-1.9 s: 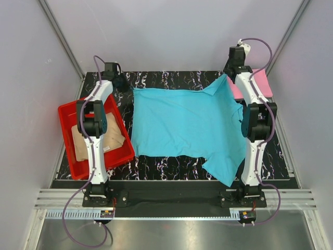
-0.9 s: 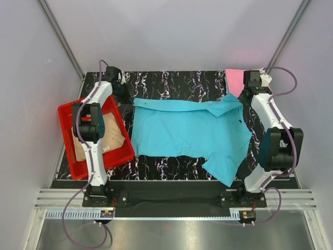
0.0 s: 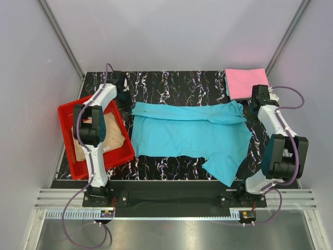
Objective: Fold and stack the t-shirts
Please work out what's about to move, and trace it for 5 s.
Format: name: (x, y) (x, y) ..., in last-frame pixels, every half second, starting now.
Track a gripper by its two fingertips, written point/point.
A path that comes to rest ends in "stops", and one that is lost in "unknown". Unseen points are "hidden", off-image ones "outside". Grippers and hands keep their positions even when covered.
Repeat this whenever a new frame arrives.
robot's left gripper: (131, 112)/(131, 112) (133, 119)/(133, 119) (131, 112)/(139, 110) (139, 110)/(146, 108) (138, 110)/(145, 108) (139, 110)/(146, 108) (144, 109)/(151, 106) stops
robot's right gripper: (248, 120)/(248, 120) (250, 121)/(250, 121) (244, 119)/(251, 125) (236, 111)/(241, 114) (245, 119)/(245, 119) (245, 116)/(248, 119) (239, 104)/(243, 105) (239, 106)/(242, 106) (241, 108)/(242, 108) (249, 109)/(249, 109) (252, 107)/(252, 107)

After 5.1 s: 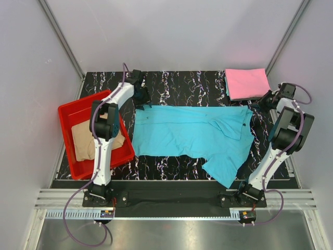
robot's left gripper: (143, 110)/(150, 107) (142, 108)/(149, 106) (142, 108)/(149, 106) (141, 107)/(151, 103) (141, 105)/(151, 100) (138, 111)/(149, 106) stops
robot's right gripper: (252, 105)/(252, 106) (251, 104)/(253, 107) (249, 111)/(250, 112) (255, 113)/(256, 115) (219, 109)/(220, 109) (214, 120)/(215, 120) (214, 126)/(215, 125) (217, 129)/(218, 128) (218, 129)/(219, 128) (219, 128)/(219, 128) (216, 131)/(216, 131)

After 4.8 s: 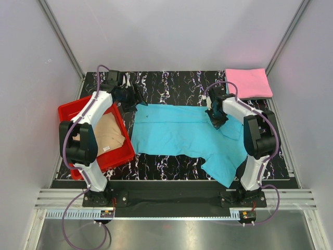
robot's left gripper: (137, 110)/(147, 104) (137, 110)/(147, 104) (139, 110)/(149, 104) (171, 120)/(181, 118) (193, 131)/(201, 130) (205, 129)/(213, 128) (207, 131)/(214, 130) (209, 131)/(214, 130) (215, 127)/(215, 127) (215, 126)/(215, 126) (213, 129)/(213, 129)
robot's right gripper: (217, 128)/(217, 128) (214, 133)/(214, 133) (210, 128)/(210, 128) (222, 118)/(225, 120) (242, 129)/(244, 132) (240, 138)/(243, 141) (240, 136)/(242, 139) (239, 138)/(241, 140) (240, 138)/(240, 138) (244, 132)/(244, 132) (241, 139)/(241, 139)

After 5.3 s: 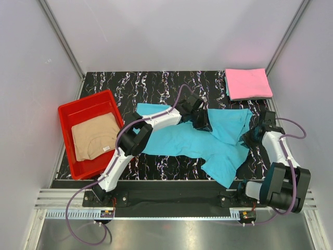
robot's left gripper: (210, 131)/(212, 130) (191, 125)/(198, 124) (161, 113)/(168, 110) (156, 116)/(164, 113) (156, 116)/(164, 112) (159, 116)/(167, 112) (157, 117)/(165, 113) (155, 117)/(164, 113) (154, 115)/(163, 112) (150, 111)/(159, 107) (141, 131)/(151, 128)
robot's right gripper: (240, 141)/(242, 143) (246, 118)/(251, 122) (247, 111)/(251, 114) (249, 109)/(249, 109) (252, 109)/(252, 109) (247, 106)/(249, 109) (246, 106)/(248, 108) (247, 107)/(247, 107) (248, 105)/(248, 105) (253, 102)/(256, 106) (227, 114)/(232, 117)

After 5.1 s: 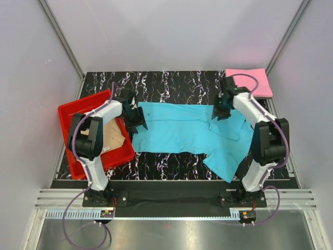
robot's left gripper: (138, 132)/(147, 128) (134, 131)/(143, 127) (135, 125)/(145, 122) (134, 123)/(144, 119) (133, 124)/(143, 121) (139, 123)/(150, 122) (142, 127)/(152, 126) (144, 132)/(154, 129) (142, 131)/(152, 129) (144, 133)/(154, 130) (143, 131)/(153, 128)
robot's right gripper: (214, 118)/(218, 119) (205, 129)/(209, 128) (209, 127)/(213, 126) (213, 130)/(213, 130) (214, 134)/(216, 133) (214, 137)/(220, 140) (223, 166)/(226, 173) (234, 155)/(237, 161) (241, 146)/(245, 154) (240, 163)/(242, 170) (239, 166)/(240, 173)

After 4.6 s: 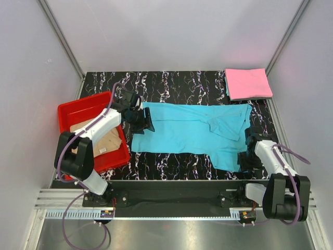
robot's left gripper: (144, 133)/(154, 130) (143, 131)/(153, 127) (142, 128)/(152, 124) (144, 127)/(154, 123) (152, 116)/(161, 111) (157, 117)/(165, 112) (156, 114)/(165, 109) (157, 113)/(165, 108) (151, 105)/(161, 100) (148, 118)/(158, 113) (148, 116)/(157, 110)
robot's right gripper: (239, 165)/(240, 172) (239, 166)/(240, 173) (243, 169)/(243, 170) (242, 162)/(243, 169) (244, 147)/(245, 153) (237, 123)/(238, 124) (233, 114)/(233, 115) (232, 108)/(233, 110) (232, 146)/(233, 151) (235, 160)/(236, 167) (234, 161)/(234, 164)

